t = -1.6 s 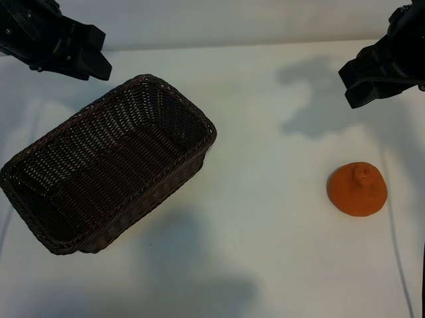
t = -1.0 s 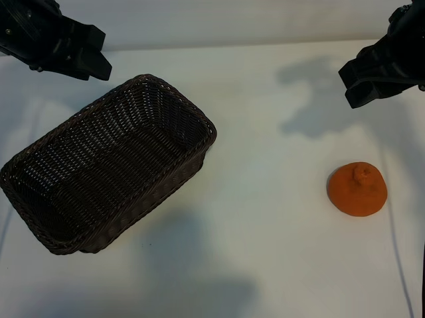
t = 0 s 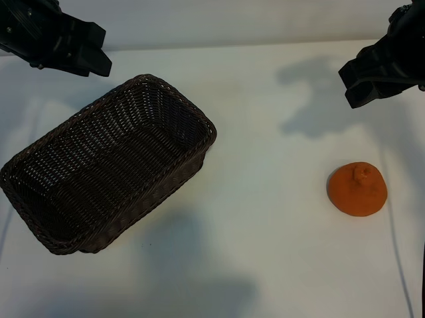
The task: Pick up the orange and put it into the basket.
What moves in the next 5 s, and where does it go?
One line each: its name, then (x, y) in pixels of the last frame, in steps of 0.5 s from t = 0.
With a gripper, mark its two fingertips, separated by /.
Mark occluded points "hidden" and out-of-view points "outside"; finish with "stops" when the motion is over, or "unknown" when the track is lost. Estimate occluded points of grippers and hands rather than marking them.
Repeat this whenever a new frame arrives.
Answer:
robot's left gripper: (90, 67)/(110, 67) (67, 72)/(89, 67) outside outside/(15, 93) outside/(15, 104) outside/(13, 104) outside/(8, 105) outside/(10, 161) outside/(13, 197) outside/(9, 200) outside/(2, 201)

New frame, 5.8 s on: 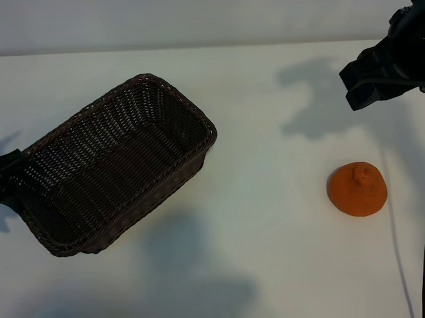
dark brown wicker basket: (110, 165) (112, 163) (114, 162) (115, 164) (118, 166) (121, 168) (122, 158) (123, 144) (124, 131) (120, 126) (116, 123)
robot's left gripper: outside/(15, 210) outside/(18, 204) outside/(21, 196) (10, 218)/(38, 198) (26, 221)/(52, 202) (38, 217)/(46, 211) (36, 209)/(45, 203) (31, 168)/(39, 162) (29, 161)/(37, 155) (31, 163)/(40, 159) (27, 161)/(36, 158)

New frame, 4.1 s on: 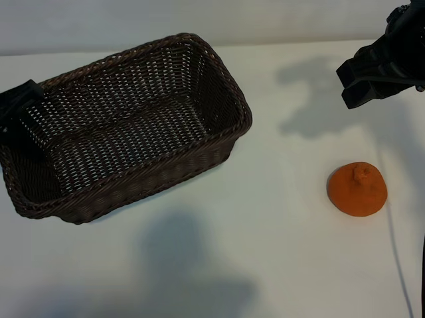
dark brown wicker basket: (124, 128) (119, 125) (114, 122) (124, 126) (151, 138) (173, 144) (177, 133) (183, 143) (196, 142) (206, 141) (208, 143)
robot's left gripper: (28, 162)/(37, 157) (31, 163)/(40, 159) (21, 152)/(29, 151) (20, 128)/(29, 126) (53, 137)/(62, 135) (87, 150)/(96, 148) (88, 141)/(96, 138) (98, 150)/(106, 147) (120, 138)/(128, 137) (128, 142)/(135, 140) (130, 144)/(137, 142)

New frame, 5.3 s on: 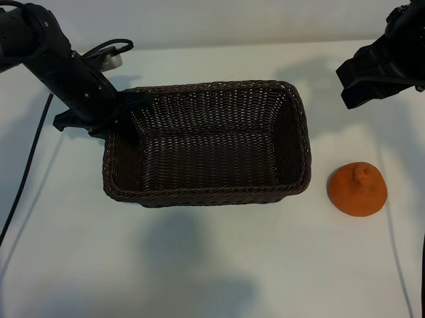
robot's left gripper: (130, 144)/(137, 142) (130, 144)/(138, 142) (126, 145)/(149, 140) (125, 150)/(148, 144) (115, 151)/(139, 145) (95, 148)/(121, 142) (67, 108)/(95, 103) (70, 96)/(97, 90) (72, 99)/(99, 93) (83, 120)/(108, 115) (83, 120)/(108, 115)

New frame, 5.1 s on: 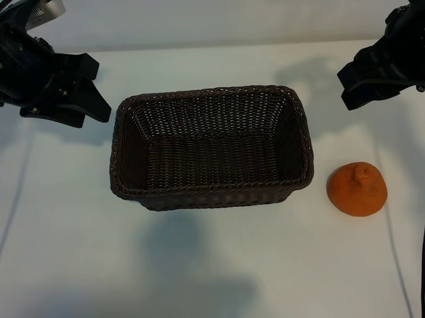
orange: (357, 189) (357, 189) (357, 189) (357, 189) (357, 189) (357, 189) (360, 189) (369, 185) (385, 162) (386, 163) (378, 164)
robot's right gripper: (349, 101)/(375, 92) (350, 98)/(385, 84) (356, 110)/(392, 96) (367, 161)/(400, 150) (358, 179)/(390, 169) (351, 184)/(381, 176) (363, 184)/(368, 182) (372, 177)/(377, 176) (392, 151)/(398, 149) (397, 151)/(402, 149) (383, 154)/(388, 152)

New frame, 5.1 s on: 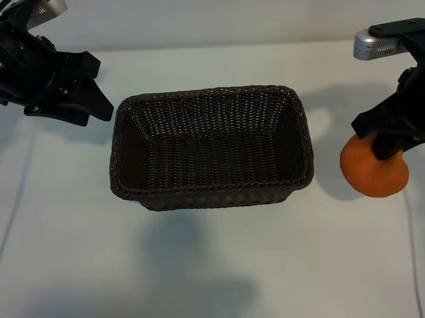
orange: (374, 164) (324, 152) (230, 138) (205, 151) (212, 138) (214, 135) (212, 143) (212, 146) (215, 157) (215, 165) (215, 165)
robot's right gripper: (379, 154)/(384, 153) (335, 143)/(340, 141) (229, 125)/(234, 122) (206, 140)/(211, 137) (205, 122)/(210, 119) (210, 127)/(215, 123) (206, 133)/(210, 129) (209, 141)/(213, 138) (209, 146)/(216, 140) (200, 153)/(225, 133) (212, 134)/(237, 114)

